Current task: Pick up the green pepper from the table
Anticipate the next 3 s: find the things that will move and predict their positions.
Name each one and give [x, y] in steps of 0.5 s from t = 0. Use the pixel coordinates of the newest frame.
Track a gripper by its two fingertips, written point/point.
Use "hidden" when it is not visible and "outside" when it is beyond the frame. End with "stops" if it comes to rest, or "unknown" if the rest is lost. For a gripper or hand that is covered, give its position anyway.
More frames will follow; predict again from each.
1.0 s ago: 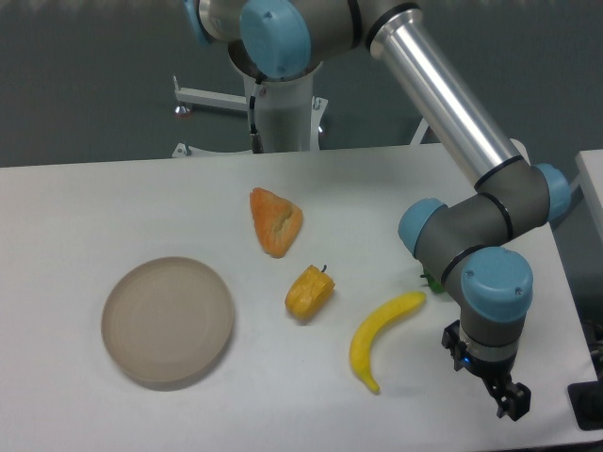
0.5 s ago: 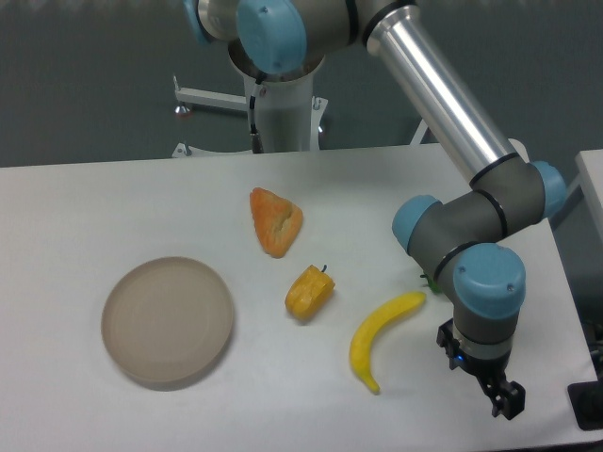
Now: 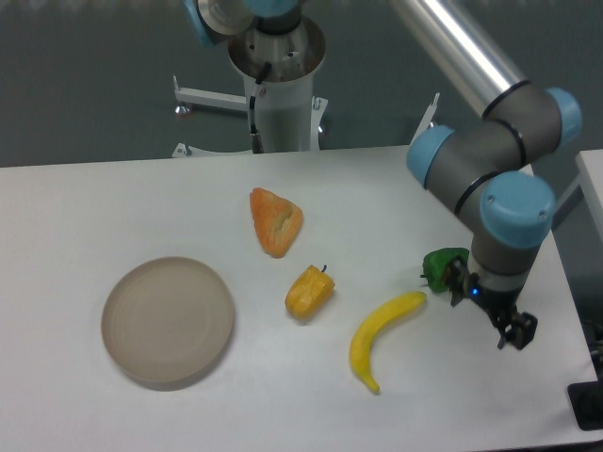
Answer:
green pepper: [449, 269] [449, 269] [449, 269] [449, 269] [448, 270] [443, 270] [423, 273]
gripper: [500, 346]/[457, 306] [496, 288]/[465, 245] [489, 278]/[463, 236] [478, 283]/[452, 241] [463, 287]/[439, 246] [459, 277]/[449, 260] [437, 286]/[423, 268]

